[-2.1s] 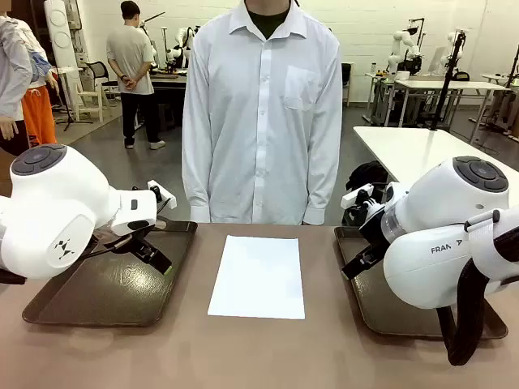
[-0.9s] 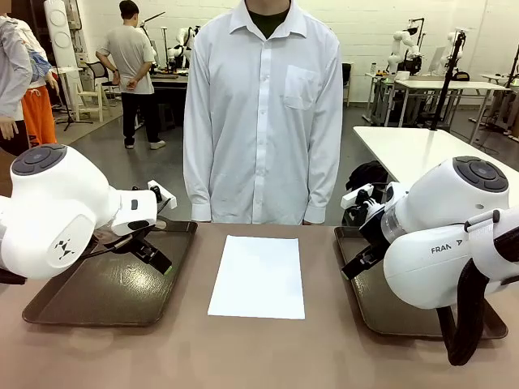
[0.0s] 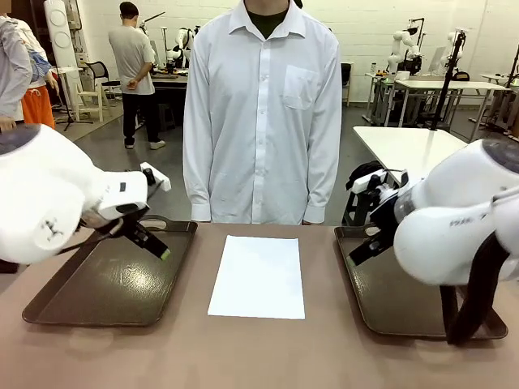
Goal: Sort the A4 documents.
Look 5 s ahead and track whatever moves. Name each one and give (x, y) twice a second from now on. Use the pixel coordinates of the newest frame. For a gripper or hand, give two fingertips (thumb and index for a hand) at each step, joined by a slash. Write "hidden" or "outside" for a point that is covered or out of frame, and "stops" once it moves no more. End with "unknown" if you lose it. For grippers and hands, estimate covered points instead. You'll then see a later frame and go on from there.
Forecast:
white A4 sheet: (259, 276) (259, 276) (259, 276) (259, 276) (259, 276) (259, 276) (258, 276) (258, 276) (266, 245) (275, 214) (275, 204)
hand on the left: outside outside outside outside outside (218, 216)/(212, 220) (231, 240)/(219, 244) (234, 241)/(222, 242) (237, 221)/(227, 224) (239, 201)/(231, 205) (238, 195)/(232, 200)
hand on the right: outside outside outside outside outside (300, 214)/(304, 219) (299, 227)/(300, 235) (295, 232)/(298, 241) (298, 215)/(305, 222) (301, 199)/(311, 203) (302, 194)/(313, 198)
robot's left gripper: (166, 255)/(141, 236) (131, 220)/(113, 205) (96, 213)/(85, 201) (102, 219)/(91, 204) (107, 223)/(97, 208) stops
robot's right gripper: (379, 245)/(351, 261) (423, 215)/(400, 226) (439, 210)/(421, 221) (444, 210)/(425, 222) stops

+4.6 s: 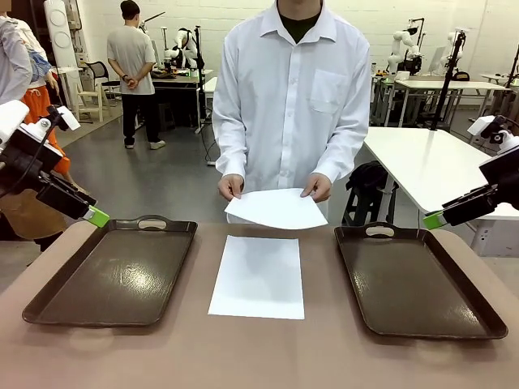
white A4 sheet: (277, 208) (274, 203) (272, 199) (278, 198) (286, 193) (287, 193) (281, 198) (277, 199) (275, 198) (273, 195) (270, 195)
hand on the left: (239, 197)/(232, 201) (237, 195)/(232, 200) (236, 193)/(231, 198) (175, 199)/(152, 212) (174, 199)/(150, 213) (172, 201)/(148, 215) (168, 202)/(146, 213) (165, 203)/(144, 214) (162, 203)/(142, 217) stops
hand on the right: (302, 195)/(312, 199) (302, 193)/(313, 197) (303, 192)/(313, 195) (310, 191)/(320, 194) (313, 187)/(323, 190) (311, 186)/(322, 189) (307, 188)/(318, 191) (303, 188)/(315, 192) (301, 187)/(312, 191) (299, 185)/(310, 188) (297, 184)/(308, 187)
robot's left gripper: (107, 223)/(96, 207) (107, 223)/(96, 207) (107, 223)/(96, 207) (107, 223)/(96, 207) (107, 223)/(96, 207) (107, 223)/(96, 207) (144, 228)/(127, 229) (202, 218)/(182, 236) (217, 196)/(203, 222) (234, 185)/(224, 215) (242, 184)/(234, 215)

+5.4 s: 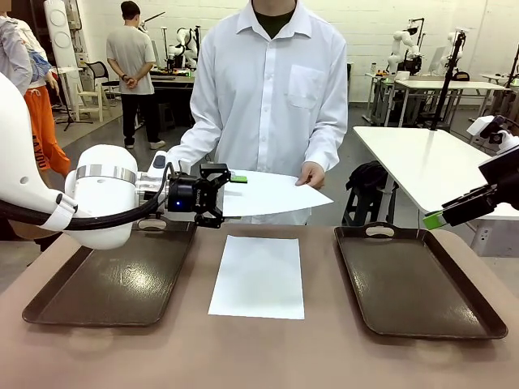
white A4 sheet: (269, 194) (269, 195) (268, 195) (269, 199) (267, 207) (261, 216) (258, 215) (254, 213) (250, 214) (196, 207) (150, 222)
hand on the right: (296, 184)/(308, 187) (296, 184)/(308, 188) (296, 185)/(308, 188) (296, 185)/(308, 189) (297, 187)/(305, 193) (300, 190)/(301, 197) (302, 201)/(304, 207) (308, 224)/(313, 231) stops
robot's left gripper: (248, 184)/(242, 214) (251, 184)/(249, 200) (249, 189)/(248, 193) (247, 191)/(247, 191) (247, 191)/(247, 191) (247, 191)/(247, 191) (247, 191)/(247, 191) (247, 191)/(247, 191) (243, 194)/(243, 194) (195, 179)/(195, 179) (156, 195)/(155, 196)

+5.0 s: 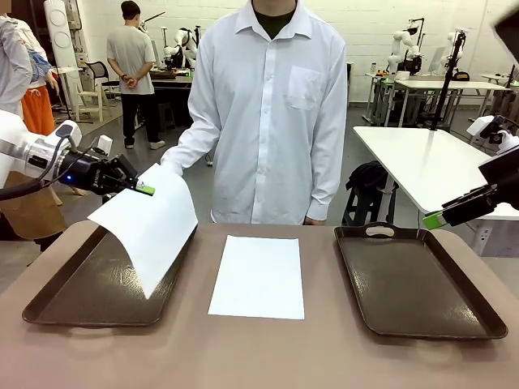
white A4 sheet: (150, 222) (150, 223) (146, 234) (143, 245) (137, 259) (133, 266) (127, 267) (126, 268) stops
hand on the left: (165, 201)/(144, 216) (167, 201)/(144, 214) (168, 200)/(145, 213) (170, 200)/(145, 212) (170, 200)/(144, 212) (169, 200)/(141, 215) (169, 200)/(141, 215) (184, 205)/(165, 214) (205, 216)/(198, 219) (208, 223)/(200, 228) (212, 224)/(204, 230)
robot's left gripper: (156, 195)/(155, 196) (151, 196)/(151, 196) (147, 209)/(147, 209) (134, 223)/(134, 223) (126, 240)/(126, 240) (122, 250)/(122, 250) (114, 250)/(114, 250) (120, 246)/(109, 253) (115, 237)/(90, 251) (114, 231)/(87, 245) (114, 232)/(88, 245)

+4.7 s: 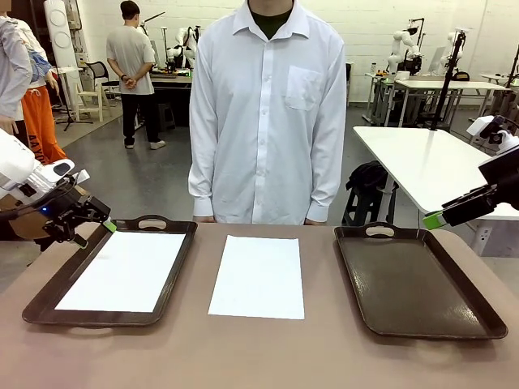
hand on the left: (212, 224)/(204, 230) (212, 224)/(204, 230) (212, 224)/(204, 230) (212, 224)/(204, 230) (212, 224)/(204, 230) (212, 224)/(204, 230) (212, 224)/(204, 230) (211, 224)/(204, 230) (211, 224)/(204, 230) (220, 225)/(210, 232) (231, 228)/(217, 236)
robot's left gripper: (114, 232)/(87, 245) (114, 232)/(88, 245) (118, 229)/(91, 240) (124, 176)/(102, 186) (98, 132)/(89, 146) (85, 140)/(85, 138) (86, 165)/(88, 159) (92, 164)/(95, 158) (89, 155)/(92, 151) stops

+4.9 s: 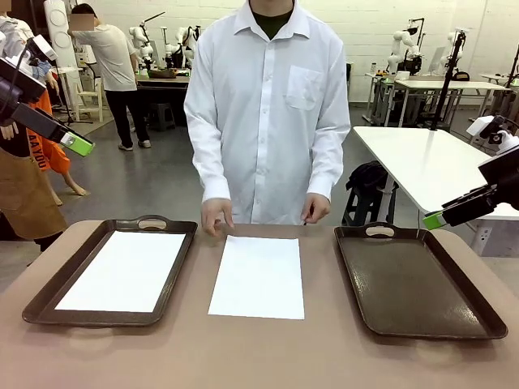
white A4 sheet: (259, 276) (254, 274) (256, 251) (264, 213) (264, 207) (260, 207) (257, 204) (256, 203) (253, 208) (245, 211) (243, 210)
hand on the left: (232, 227)/(217, 236) (225, 233)/(215, 238) (224, 223)/(217, 226) (230, 199)/(223, 202) (234, 192)/(226, 196) (234, 190)/(225, 194) (233, 188)/(223, 192) (232, 187)/(222, 190) (230, 189)/(219, 192) (222, 190)/(211, 193) (219, 190)/(206, 192)
hand on the right: (303, 217)/(308, 222) (300, 223)/(304, 233) (297, 215)/(300, 228) (296, 195)/(302, 207) (295, 194)/(307, 199) (293, 193)/(304, 197) (318, 200)/(333, 207) (386, 220)/(411, 234) (402, 223)/(430, 238) (397, 220)/(423, 233) (389, 218)/(415, 229)
robot's right gripper: (444, 212)/(426, 224) (444, 212)/(426, 224) (444, 212)/(426, 224) (444, 212)/(426, 224) (444, 212)/(426, 224) (444, 212)/(426, 224) (444, 212)/(426, 224) (444, 212)/(426, 224) (444, 212)/(426, 224) (444, 212)/(426, 224) (437, 227)/(416, 234)

